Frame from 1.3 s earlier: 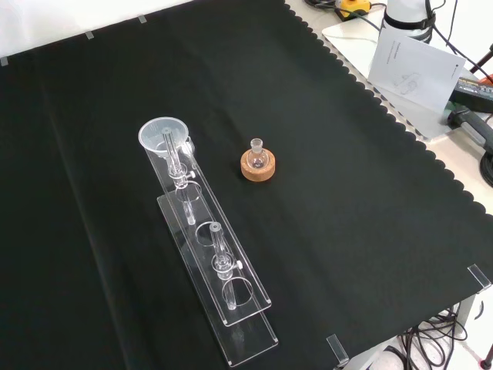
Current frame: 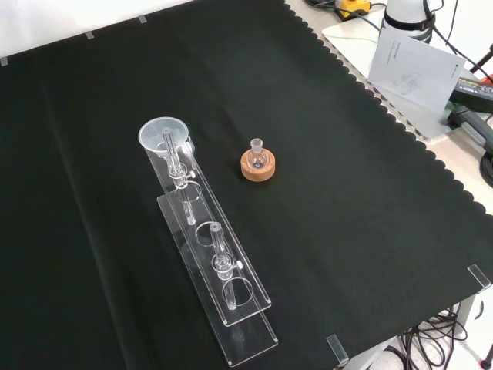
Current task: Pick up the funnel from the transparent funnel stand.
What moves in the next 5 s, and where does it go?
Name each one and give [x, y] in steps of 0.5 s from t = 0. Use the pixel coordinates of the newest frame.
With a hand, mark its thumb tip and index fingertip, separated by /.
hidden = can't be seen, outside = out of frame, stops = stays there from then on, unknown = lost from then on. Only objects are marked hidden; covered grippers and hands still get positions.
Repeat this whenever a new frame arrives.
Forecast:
white robot hand: outside outside [206, 49]/[138, 35] [208, 75]/[137, 66] [207, 98]/[133, 92] [207, 121]/[129, 119] [206, 135]/[127, 136] [207, 142]/[128, 146] [205, 146]/[128, 151] [198, 146]/[123, 150] [194, 147]/[120, 151]

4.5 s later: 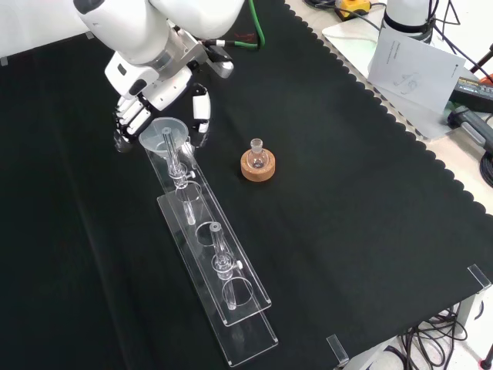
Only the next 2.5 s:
translucent plastic funnel: [166, 143] [164, 143] [166, 142] [172, 135] [182, 111] [193, 74]
white robot hand: [198, 146]/[123, 150] [194, 147]/[120, 151] [194, 148]/[132, 153] [197, 143]/[140, 143] [206, 122]/[148, 114] [217, 89]/[156, 74]

